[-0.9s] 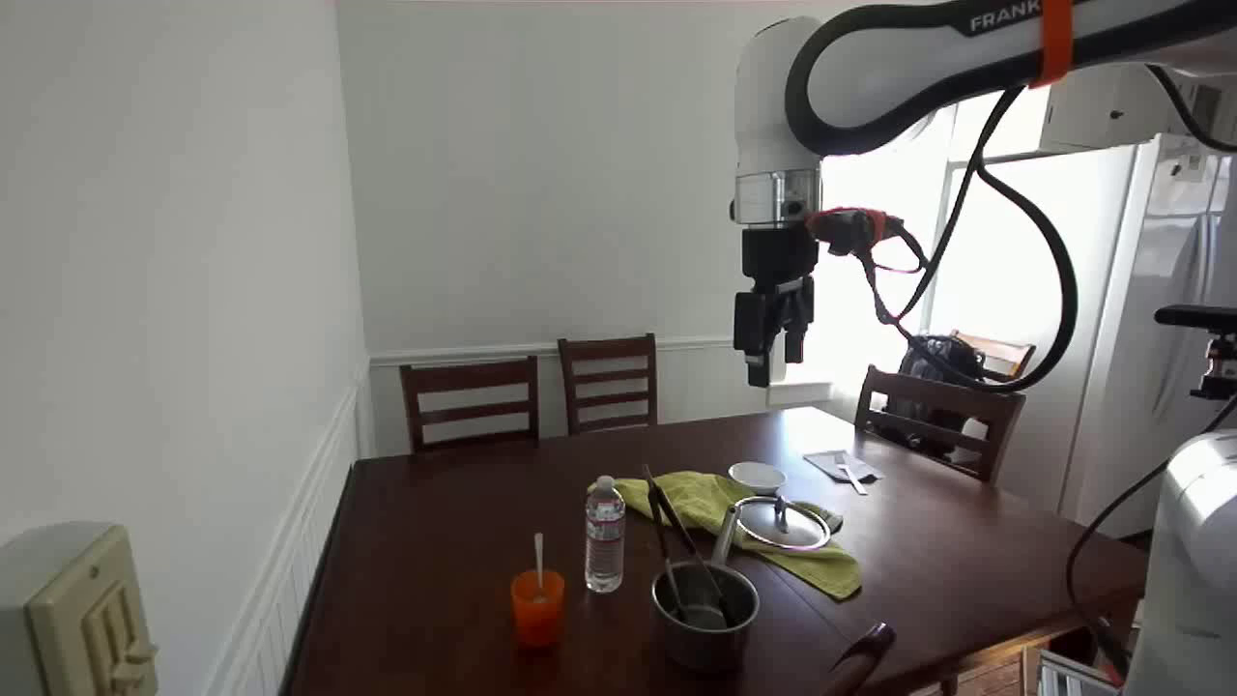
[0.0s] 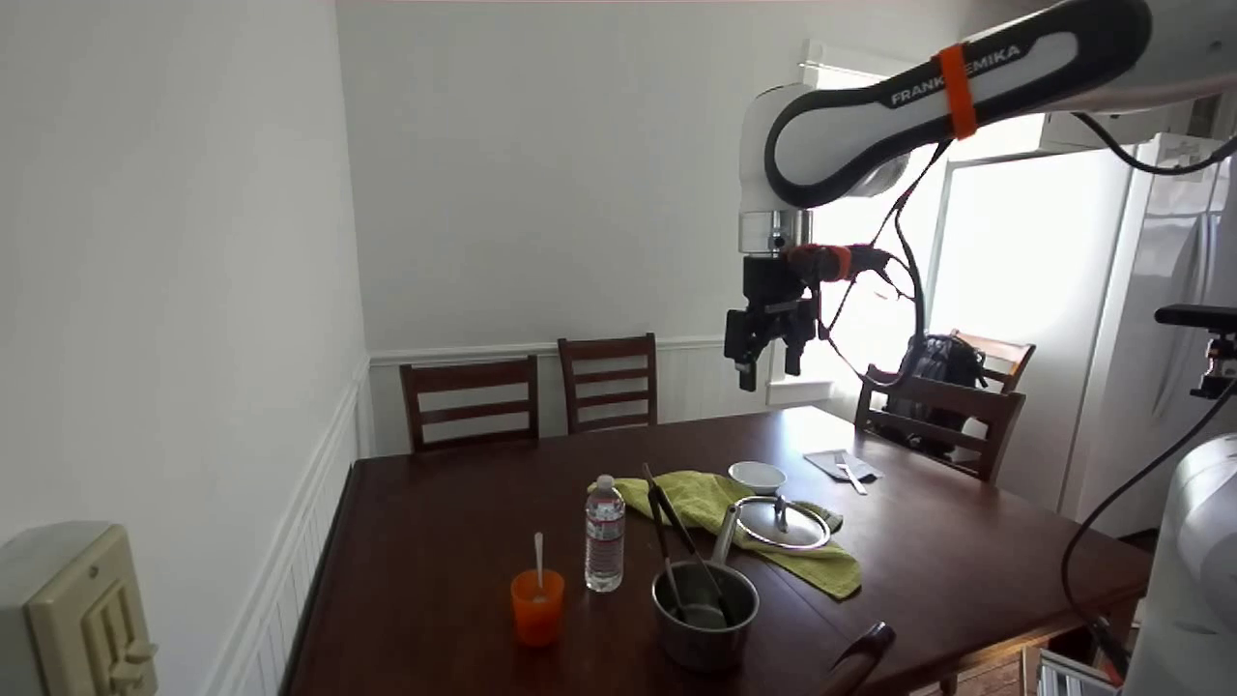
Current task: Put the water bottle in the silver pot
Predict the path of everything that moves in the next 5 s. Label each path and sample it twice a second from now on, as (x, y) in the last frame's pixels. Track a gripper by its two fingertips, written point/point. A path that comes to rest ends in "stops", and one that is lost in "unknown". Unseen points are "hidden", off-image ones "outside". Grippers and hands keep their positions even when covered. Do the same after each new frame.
clear plastic water bottle: (605, 536) (605, 536) (605, 536) (605, 536) (605, 536) (605, 536) (605, 536) (605, 536) (602, 539) (604, 536) (647, 507)
gripper: (791, 373)/(749, 388) (764, 426)/(723, 444) (733, 442)/(694, 469) (662, 420)/(624, 436) (625, 443)/(588, 452) (624, 472)/(591, 478) (619, 479)/(590, 485) (614, 481)/(592, 486) (610, 483)/(597, 487) (601, 480)/(587, 486) (652, 436)/(638, 442)

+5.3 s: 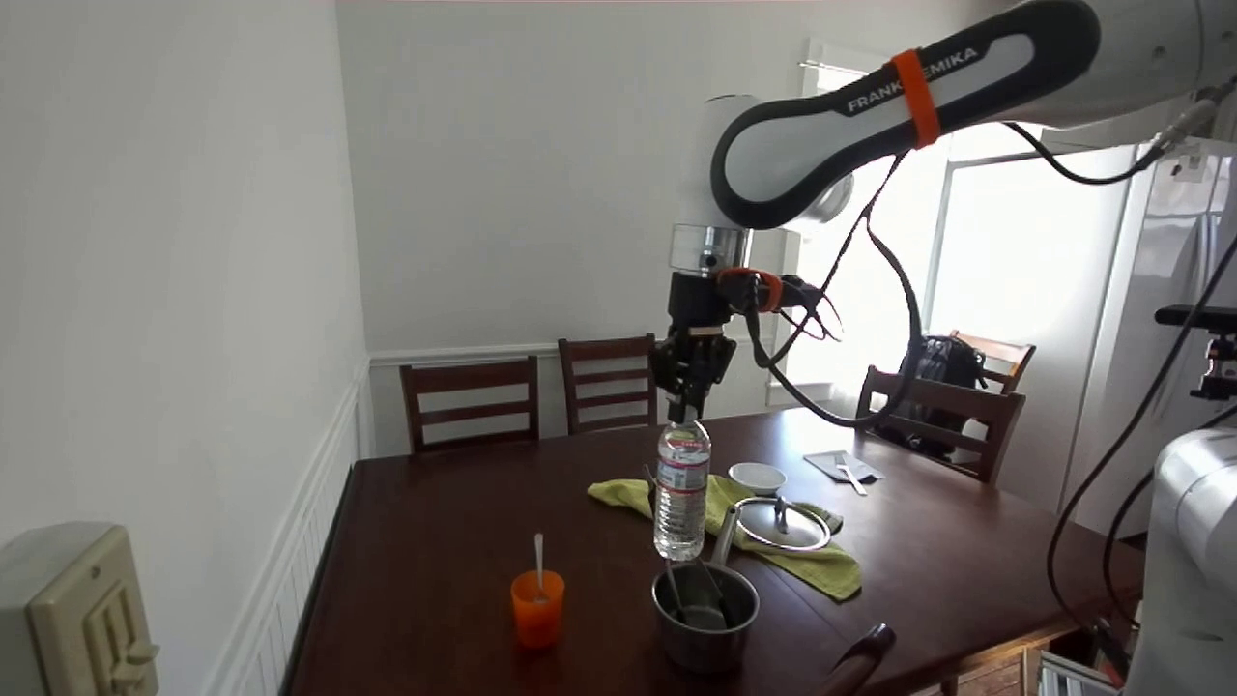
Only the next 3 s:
clear plastic water bottle: (682, 485) (717, 480) (719, 515) (718, 538) (713, 555) (710, 573) (707, 584)
gripper: (692, 414)/(676, 418) (735, 412)/(719, 412) (735, 451)/(718, 451) (731, 471)/(714, 471) (730, 491)/(714, 492) (720, 510)/(703, 512) (718, 516)/(686, 521)

